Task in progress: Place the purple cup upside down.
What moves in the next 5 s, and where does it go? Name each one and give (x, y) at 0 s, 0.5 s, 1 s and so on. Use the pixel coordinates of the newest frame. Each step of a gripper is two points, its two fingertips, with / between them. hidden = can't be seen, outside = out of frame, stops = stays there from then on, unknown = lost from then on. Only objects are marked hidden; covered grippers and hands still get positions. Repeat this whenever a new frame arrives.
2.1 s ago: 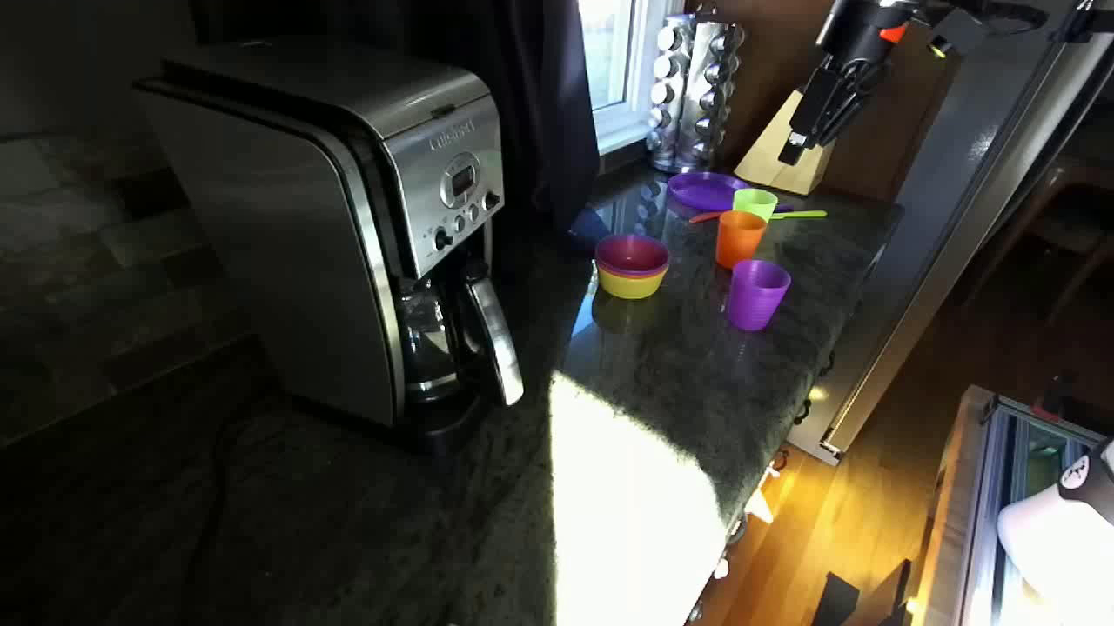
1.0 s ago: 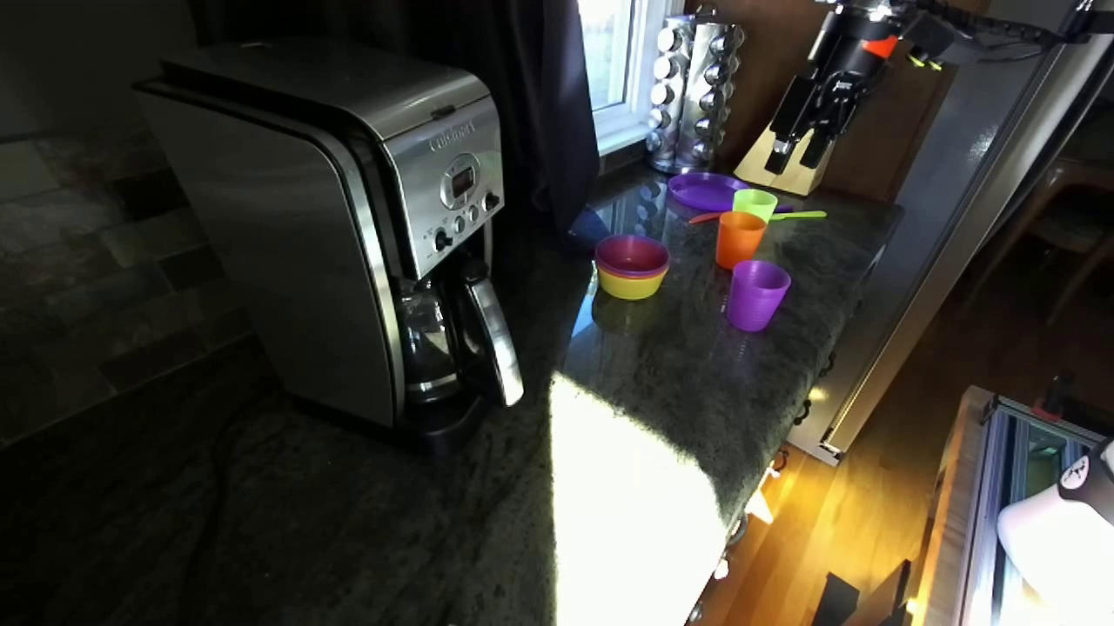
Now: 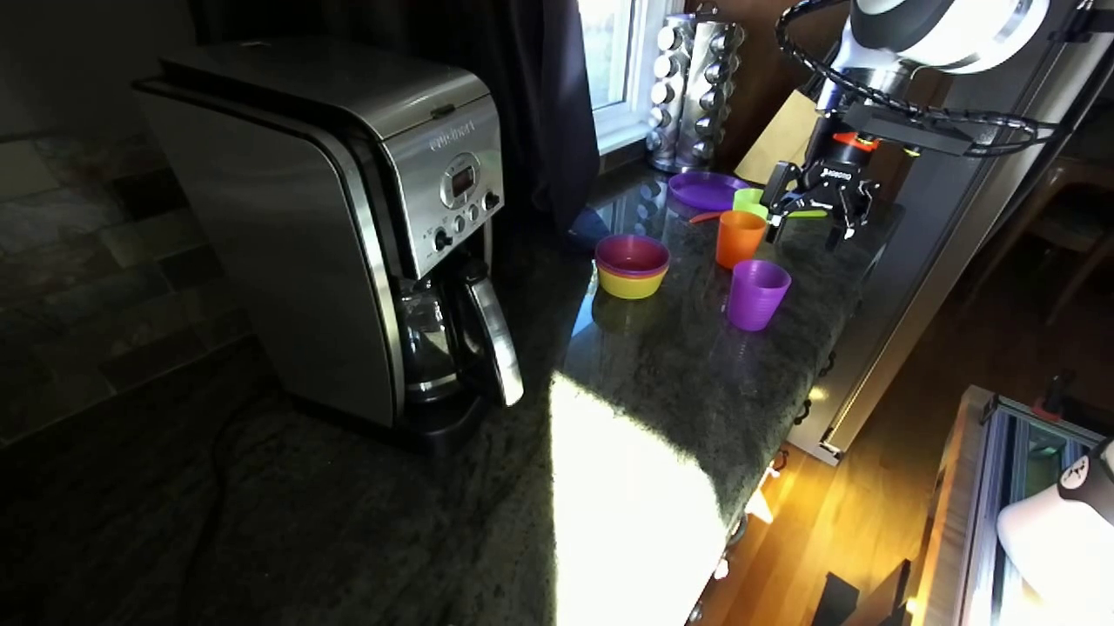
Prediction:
gripper: (827, 253)/(774, 245) (830, 254)/(775, 243) (828, 245)/(768, 227) (787, 260)/(728, 244) (772, 272)/(715, 259) (767, 277)/(710, 266) (767, 289)/(711, 278) (776, 301)/(718, 291) (781, 304)/(723, 293) stops

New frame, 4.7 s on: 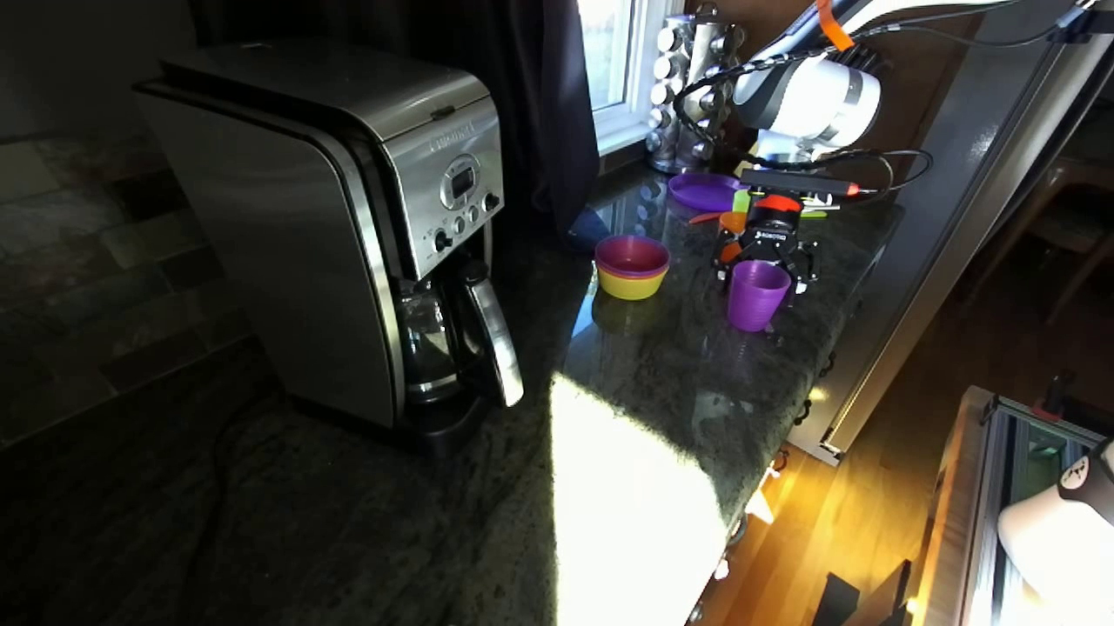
purple cup: (755, 296) (755, 296) (755, 296) (753, 295) (751, 294) (744, 281) (735, 264) (726, 246) (725, 241) (725, 236) (736, 230)
gripper: (788, 308)/(728, 298) (786, 309)/(726, 300) (785, 310)/(724, 303) (782, 311)/(722, 305) (770, 315)/(726, 311) (768, 308)/(724, 303) (763, 293)/(718, 284) (738, 266)/(696, 252) (726, 254)/(684, 239) (739, 244)/(699, 231) (762, 228)/(722, 212)

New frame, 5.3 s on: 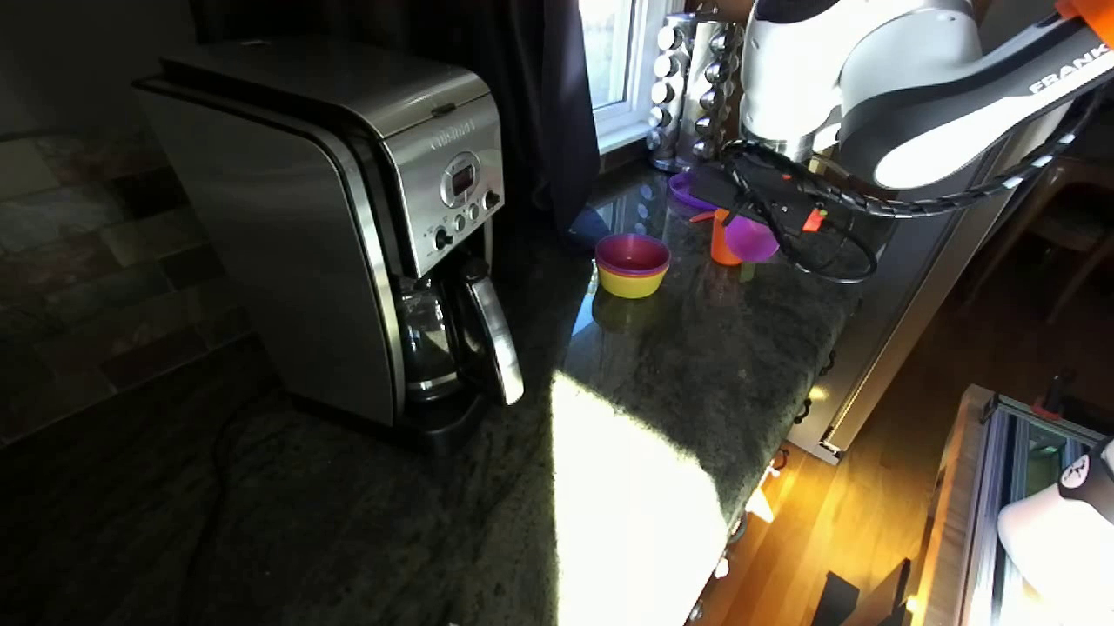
purple cup: (752, 231) (758, 225) (773, 207) (756, 210) (738, 223) (728, 236) (718, 247) (711, 255) (708, 265) (708, 272) (708, 275)
gripper: (784, 225)/(744, 210) (796, 212)/(756, 198) (804, 190)/(762, 179) (787, 181)/(744, 173) (763, 193)/(721, 186) (764, 193)/(722, 187) (763, 195)/(721, 191) (748, 194)/(708, 189) (746, 201)/(705, 197) stops

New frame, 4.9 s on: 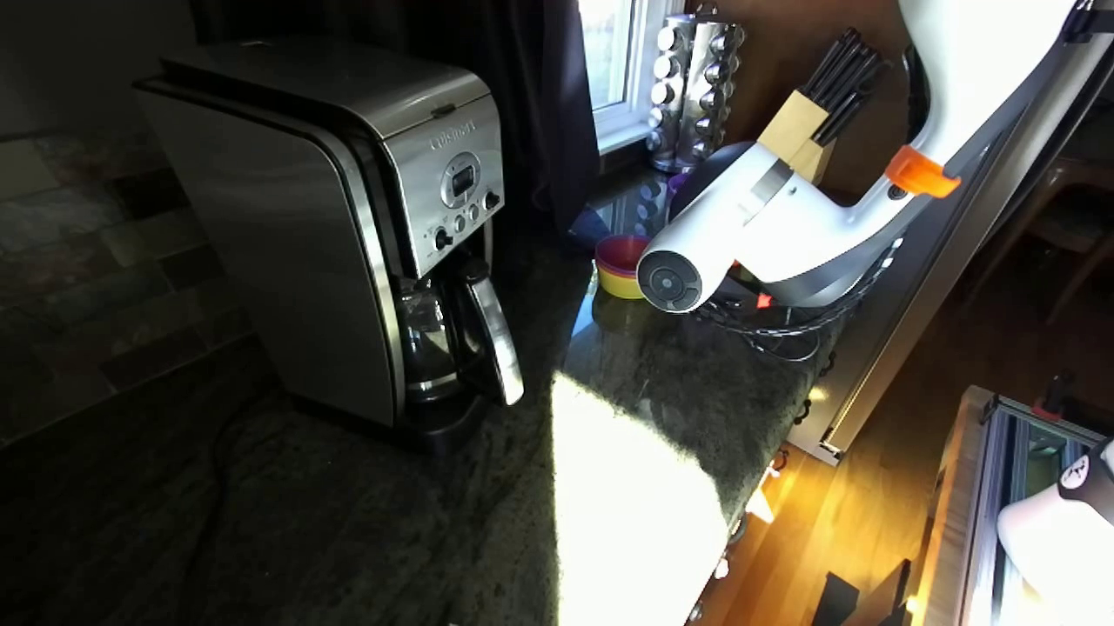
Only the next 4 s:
gripper: (747, 209)/(706, 206) (753, 209)/(697, 205) (758, 192)/(700, 187) (774, 157)/(711, 157) (789, 106)/(728, 110) (804, 103)/(749, 113) (813, 99)/(766, 130) (808, 114)/(769, 143) (793, 150)/(759, 171)

